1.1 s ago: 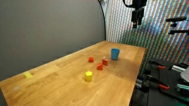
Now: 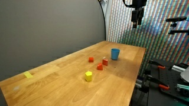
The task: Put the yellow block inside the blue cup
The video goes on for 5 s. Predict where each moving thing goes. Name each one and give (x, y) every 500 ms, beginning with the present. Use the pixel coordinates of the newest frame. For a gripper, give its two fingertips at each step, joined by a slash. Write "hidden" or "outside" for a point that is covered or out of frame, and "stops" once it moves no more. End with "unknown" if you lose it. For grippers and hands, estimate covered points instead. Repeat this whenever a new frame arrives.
yellow block: (89, 76) (89, 76) (89, 76) (89, 76) (89, 76) (89, 76) (89, 76) (89, 76) (91, 75) (92, 74) (97, 69)
gripper: (139, 25)/(135, 28) (139, 25)/(135, 28) (131, 27)/(126, 30) (111, 39)/(104, 43) (94, 51)/(86, 56) (88, 63)/(78, 69) (90, 71)/(81, 78) (91, 73)/(81, 80) (92, 75)/(83, 82) (93, 77)/(88, 80) (98, 66)/(93, 68)

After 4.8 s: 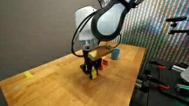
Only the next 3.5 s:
yellow block: (94, 74) (101, 61) (109, 48) (114, 44) hidden hidden hidden hidden
gripper: (96, 74)/(91, 78) (103, 51)/(98, 53) (112, 44)/(107, 44) (118, 47)/(113, 47) (119, 47)/(112, 48) (120, 47)/(110, 49) (123, 40)/(114, 45) (123, 24)/(117, 28)

